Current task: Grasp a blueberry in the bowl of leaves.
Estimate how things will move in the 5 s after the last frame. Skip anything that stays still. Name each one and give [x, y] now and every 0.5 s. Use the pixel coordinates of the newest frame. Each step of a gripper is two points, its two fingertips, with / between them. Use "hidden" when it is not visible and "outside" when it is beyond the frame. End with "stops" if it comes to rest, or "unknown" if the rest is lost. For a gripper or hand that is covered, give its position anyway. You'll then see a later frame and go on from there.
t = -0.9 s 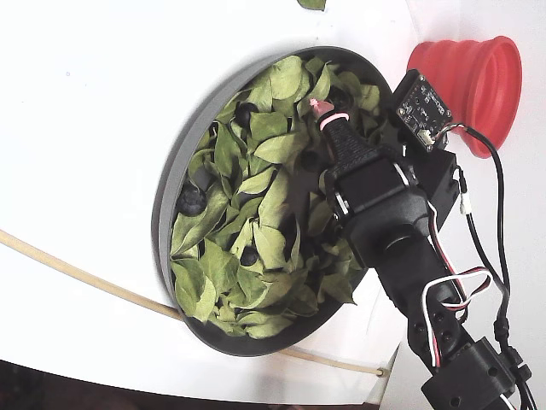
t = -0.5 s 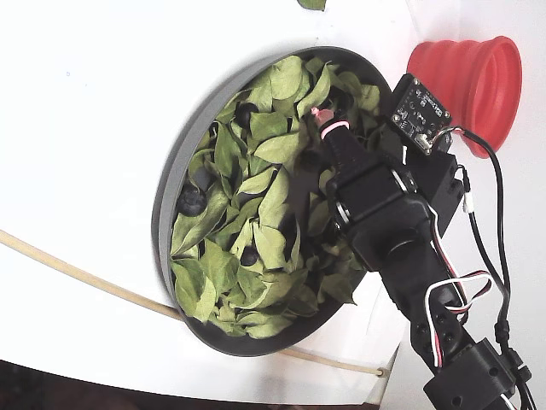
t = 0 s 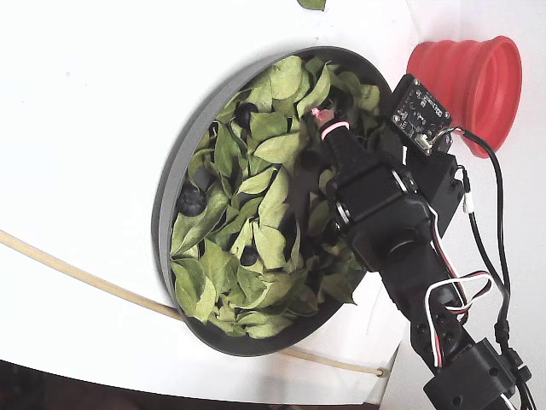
long pale green leaf: [316, 91] [315, 92] [314, 95] [313, 101] [314, 106] [315, 105] [317, 110] [321, 109] [324, 106] [327, 104] [329, 105]
broad pale green leaf: [279, 148] [280, 148] [279, 152] [275, 158] [274, 161] [275, 160] [274, 159] [274, 158] [274, 156] [275, 154] [276, 152]
dark blueberry: [340, 101] [340, 102] [340, 103] [340, 108] [342, 114] [343, 118] [346, 130] hidden hidden hidden hidden
gripper: [343, 136]/[337, 127] [344, 143]/[338, 133] [330, 157]/[324, 147] [327, 166]/[319, 156] [329, 172]/[322, 162] [338, 173]/[332, 163] [329, 177]/[324, 167] [333, 175]/[329, 164] [338, 179]/[335, 167] [336, 179]/[334, 170] [336, 179]/[334, 174]

